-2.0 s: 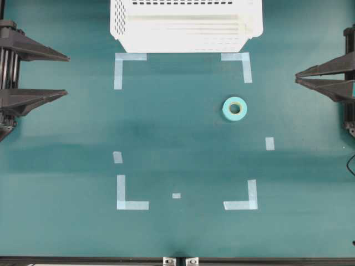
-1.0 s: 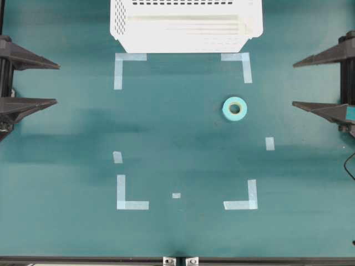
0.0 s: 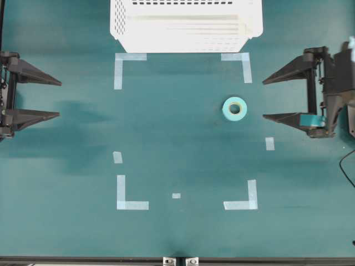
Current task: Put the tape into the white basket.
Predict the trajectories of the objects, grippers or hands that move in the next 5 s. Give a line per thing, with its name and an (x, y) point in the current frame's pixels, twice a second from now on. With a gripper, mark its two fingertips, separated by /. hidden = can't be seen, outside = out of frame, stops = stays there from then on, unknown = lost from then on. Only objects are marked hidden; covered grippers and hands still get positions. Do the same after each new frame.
teal tape roll: (235, 109) (235, 109) (235, 109) (235, 109) (235, 109) (235, 109) (235, 109) (235, 109) (235, 109) (235, 107) (237, 99)
robot's right gripper: (268, 121)/(267, 80) (253, 116)/(257, 79) (241, 119)/(246, 83) (236, 120)/(241, 84) (234, 123)/(239, 88) (232, 124)/(236, 90) (232, 125)/(236, 91) (232, 125)/(237, 91) (233, 121)/(236, 97) (233, 119)/(236, 96) (236, 112)/(239, 86)

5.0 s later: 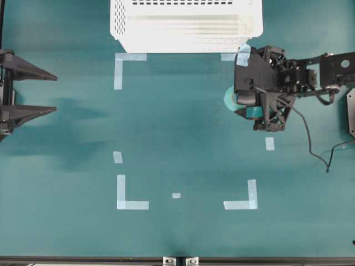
teal tape roll: (237, 99) (236, 94) (229, 66) (231, 24) (227, 5) (223, 9) (213, 28) (210, 32) stops
robot's right gripper: (236, 112)/(239, 86) (235, 108)/(238, 82) (226, 81)/(231, 53) (226, 35)/(235, 8) (219, 14)/outside (217, 14)/outside (212, 16)/outside (217, 23)/outside (225, 74)/(230, 32) (243, 111)/(243, 70) (296, 106)/(293, 62)

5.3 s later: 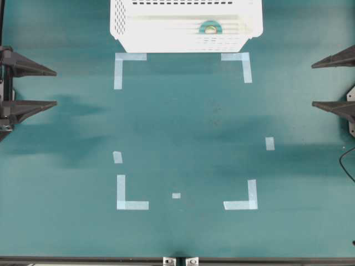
robot's left gripper: (54, 80)/(55, 98) (54, 79)/(55, 98) (54, 80)/(55, 98) (54, 80)/(54, 98) (47, 79)/(47, 98) (47, 79)/(47, 98) stops
robot's right gripper: (320, 107)/(316, 64) (315, 113)/(312, 73) (311, 115)/(311, 77) (310, 116)/(310, 81) (312, 120)/(310, 86) (314, 124)/(311, 88) stops

